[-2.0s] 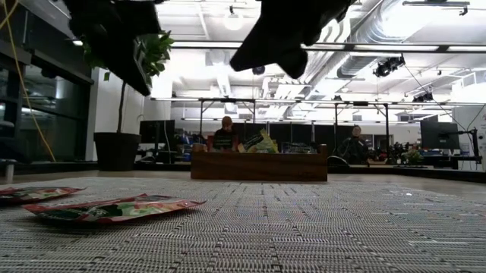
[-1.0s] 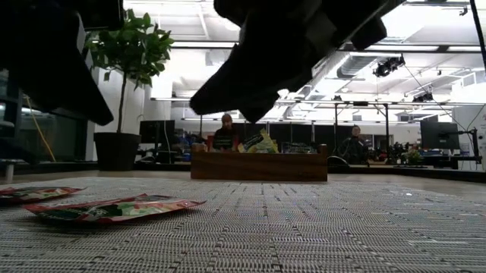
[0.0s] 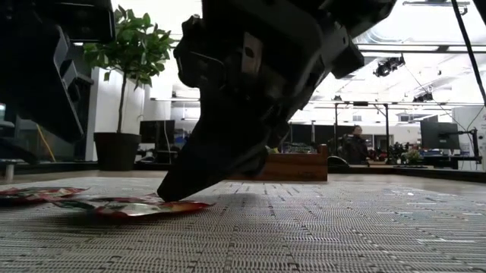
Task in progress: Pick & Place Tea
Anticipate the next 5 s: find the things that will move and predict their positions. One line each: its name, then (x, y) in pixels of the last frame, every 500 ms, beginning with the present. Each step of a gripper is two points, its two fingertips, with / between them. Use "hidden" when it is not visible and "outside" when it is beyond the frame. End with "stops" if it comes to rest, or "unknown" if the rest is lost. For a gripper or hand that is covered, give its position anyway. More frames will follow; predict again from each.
red tea packet: (131, 206) (132, 202) (132, 202) (132, 202) (132, 202) (131, 202) (131, 202) (130, 205) (146, 186) (148, 152) (161, 123)
red tea packet: (32, 195) (34, 193) (34, 193) (34, 193) (33, 194) (27, 199) (23, 199) stops
grey woven placemat: (246, 216) (248, 215) (248, 215) (248, 215) (246, 215) (238, 212) (232, 210) stops
robot's left gripper: (80, 123)/(80, 123) (78, 95)/(78, 93) (51, 120)/(52, 76) (63, 152)/(79, 114) (71, 155)/(86, 115) (54, 198)/(72, 150) (65, 196)/(75, 172) (76, 190)/(76, 190) (92, 161)/(92, 161) (91, 106)/(91, 106) (116, 88)/(116, 88)
robot's right gripper: (187, 221)/(187, 221) (180, 214)/(180, 214) (179, 214)/(179, 214) (178, 213)/(178, 213) (178, 213)/(178, 213) (180, 215)/(180, 215) (180, 215)/(180, 215) (179, 214)/(179, 214) (181, 172)/(181, 172) (194, 81)/(194, 81) (209, 26)/(206, 41)

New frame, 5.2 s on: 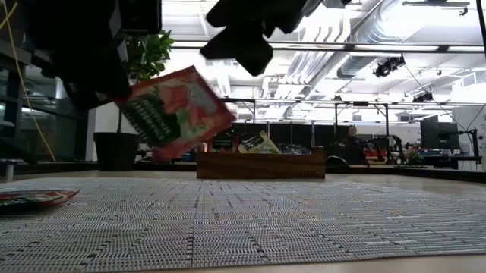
red tea packet: (175, 112) (189, 94) (193, 90) (192, 93) (191, 30) hidden hidden hidden hidden hidden hidden
robot's left gripper: (126, 80)/(126, 80) (147, 68)/(147, 68) (153, 67)/(153, 67) (148, 73)/(148, 73) (134, 56)/(134, 56) outside outside outside outside outside outside
robot's right gripper: (210, 21)/(204, 52) (210, 39)/(206, 73) (203, 57)/(203, 59) (194, 54)/(194, 54) (199, 12)/(199, 12) outside outside outside outside outside outside

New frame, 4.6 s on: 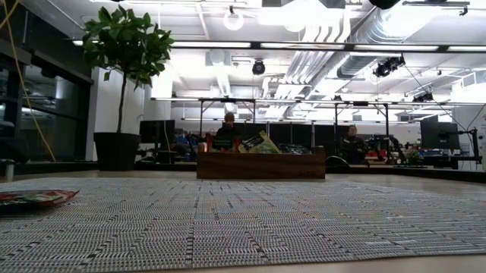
red tea packet: hidden hidden hidden (235, 80) (229, 108) (225, 129) (224, 138) (223, 149) (223, 155) stops
robot's left gripper: outside outside outside (245, 19)/(245, 19) (230, 96)/(230, 96) (225, 110)/(225, 110) (224, 114)/(224, 114) (225, 123)/(225, 123) (224, 111)/(226, 110) (197, 83)/(197, 83) (140, 64)/(141, 60)

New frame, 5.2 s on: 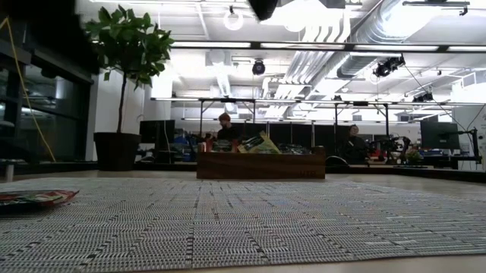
robot's left gripper: (105, 64)/(105, 57) (5, 79)/outside outside outside outside outside outside outside outside outside outside
robot's right gripper: outside (127, 11)/(136, 35) (106, 107)/(107, 108) (93, 118)/(93, 118) (70, 164)/(71, 164) (81, 184)/(81, 184) (73, 174)/(73, 174) (60, 161)/(60, 161) (78, 207)/(78, 207) (80, 215)/(80, 215) (76, 223)/(76, 223)

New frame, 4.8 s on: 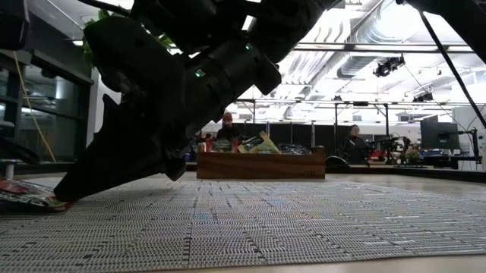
red tea packet: (18, 196) (17, 200) (14, 202) (8, 193) (5, 150) (15, 130) (85, 62) hidden hidden hidden hidden
grey woven placemat: (234, 209) (236, 210) (239, 210) (242, 211) (249, 215) (254, 215) (249, 214) stops
robot's left gripper: outside outside outside outside outside outside (59, 36)/(59, 36) outside outside outside outside
robot's right gripper: (78, 220)/(78, 220) (73, 224)/(73, 224) (72, 224)/(72, 224) (71, 223)/(71, 223) (72, 224)/(72, 224) (93, 236)/(93, 236) (126, 132)/(126, 132) outside outside outside outside

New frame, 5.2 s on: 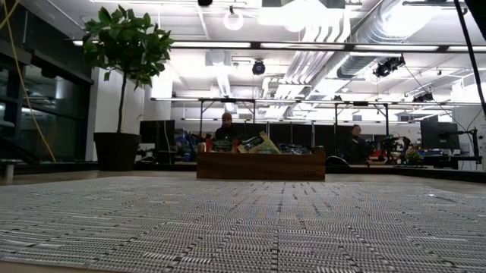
robot's right gripper: outside outside outside outside outside outside (167, 9)/(167, 9) (242, 22)/(242, 22) (275, 19)/(275, 19) (281, 19)/(281, 19) (279, 17)/(279, 17)

